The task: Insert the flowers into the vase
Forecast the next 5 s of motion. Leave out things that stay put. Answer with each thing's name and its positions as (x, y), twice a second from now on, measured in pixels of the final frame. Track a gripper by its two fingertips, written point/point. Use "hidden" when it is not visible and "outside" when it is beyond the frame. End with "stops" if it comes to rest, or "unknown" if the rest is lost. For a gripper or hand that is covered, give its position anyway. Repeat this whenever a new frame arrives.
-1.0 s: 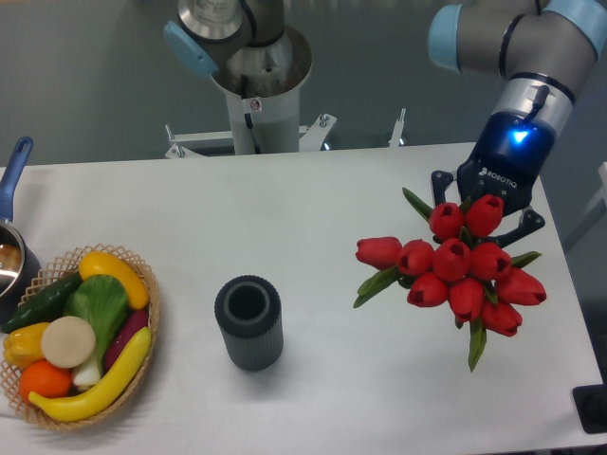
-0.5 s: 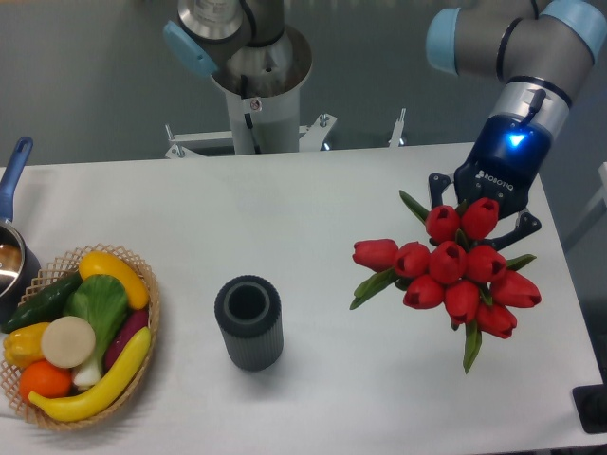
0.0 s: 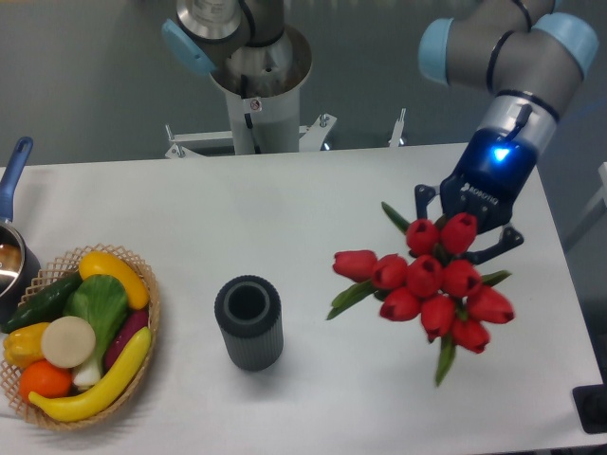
red tulip bouquet: (429, 285) (341, 297) (286, 240) (249, 211) (225, 214) (218, 226) (216, 246) (214, 264) (214, 278) (214, 286) (221, 294)
gripper: (435, 286)/(422, 279) (365, 312)/(353, 303) (310, 276)/(299, 266) (254, 248)/(246, 238) (235, 250)/(227, 239) (234, 264)/(226, 254) (233, 278)/(226, 268) (229, 290)/(221, 280) (231, 299)/(224, 289) (234, 308)/(227, 298) (240, 314)/(226, 294)

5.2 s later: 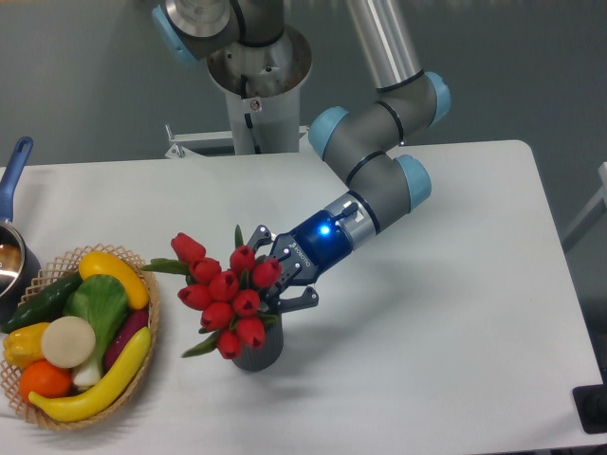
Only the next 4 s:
gripper: (241, 314)/(225, 292) (259, 321)/(226, 276) (273, 322)/(236, 275) (326, 305)/(282, 263) (413, 282)/(357, 249) (501, 235)/(432, 211) (559, 191)/(485, 182) (565, 160)/(499, 148) (565, 116)/(514, 93)

